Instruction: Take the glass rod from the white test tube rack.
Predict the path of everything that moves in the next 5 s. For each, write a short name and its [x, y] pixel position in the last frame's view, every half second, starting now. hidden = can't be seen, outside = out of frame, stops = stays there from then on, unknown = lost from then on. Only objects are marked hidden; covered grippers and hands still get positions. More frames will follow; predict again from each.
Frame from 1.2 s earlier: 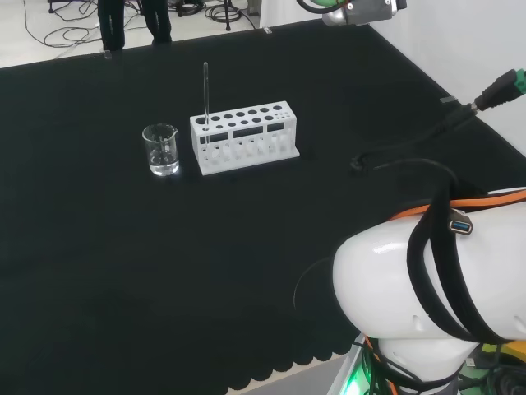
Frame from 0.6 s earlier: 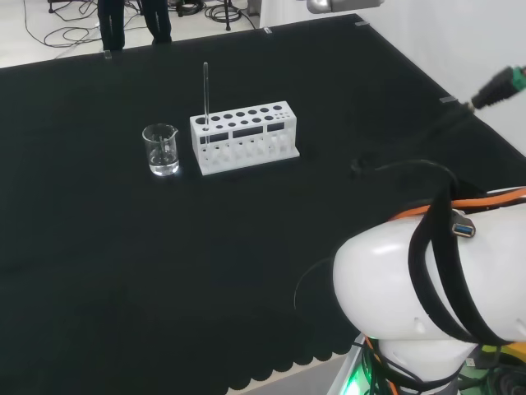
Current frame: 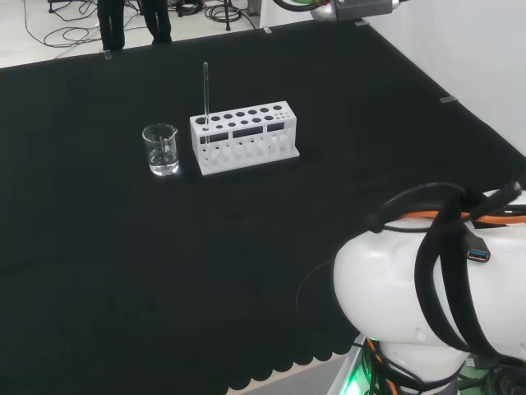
robot's hand: outside outside outside outside outside [163, 11] [163, 20] [178, 48] [192, 56] [192, 65] [193, 72]

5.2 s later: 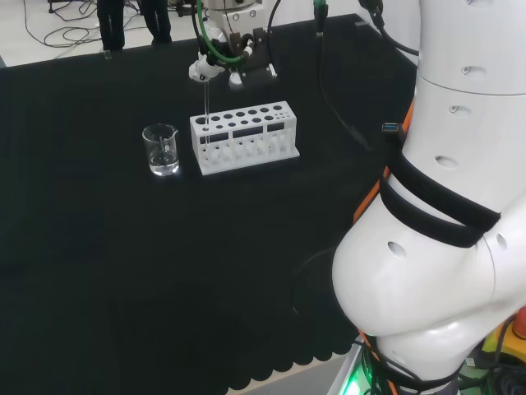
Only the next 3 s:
clear glass rod: [207, 110] [206, 110] [205, 110] [204, 108] [205, 98] [206, 86] [205, 77]
robot's hand: [193, 75] [181, 77] [192, 81] [190, 69] [192, 59] [191, 39] [186, 31]

